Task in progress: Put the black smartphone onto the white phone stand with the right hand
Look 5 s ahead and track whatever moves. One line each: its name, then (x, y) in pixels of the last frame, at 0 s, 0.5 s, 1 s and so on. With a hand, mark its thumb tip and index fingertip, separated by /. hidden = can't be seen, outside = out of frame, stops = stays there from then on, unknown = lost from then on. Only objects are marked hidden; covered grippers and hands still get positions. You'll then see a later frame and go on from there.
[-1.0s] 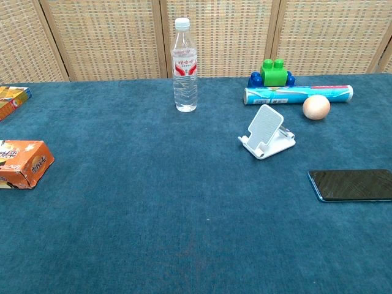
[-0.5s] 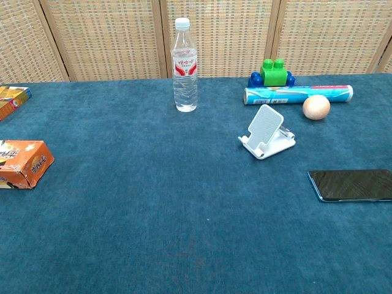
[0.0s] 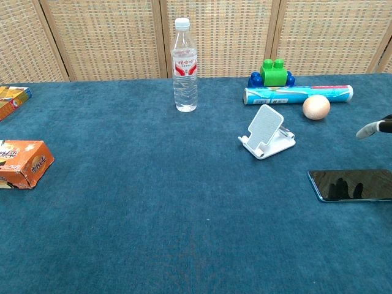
black smartphone: (356, 186) (356, 186) (355, 187) (348, 170) (332, 107) (271, 81) (266, 83) (269, 94) (271, 104) (266, 108) (271, 100)
five-fingered robot hand: (391, 181)/(357, 137) (368, 206)/(340, 159) (364, 208)/(347, 171) (363, 192)/(339, 151) (353, 123)/(313, 86) (293, 86)/(256, 66) (285, 87)/(254, 62) (287, 99)/(259, 60) (287, 108)/(260, 67) (283, 113)/(257, 70) (287, 104)/(260, 63)

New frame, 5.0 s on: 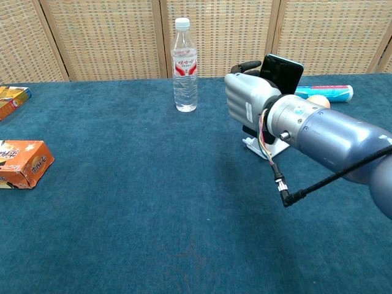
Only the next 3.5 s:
black smartphone: (271, 100) (267, 106) (266, 108) (266, 108) (264, 110) (273, 111) stops
five-fingered robot hand: (287, 104)/(260, 63) (283, 112)/(255, 73) (282, 114)/(254, 75) (282, 115)/(254, 75) (280, 116)/(253, 75) (281, 118)/(244, 74) (292, 91)/(266, 46) (301, 52)/(294, 10)

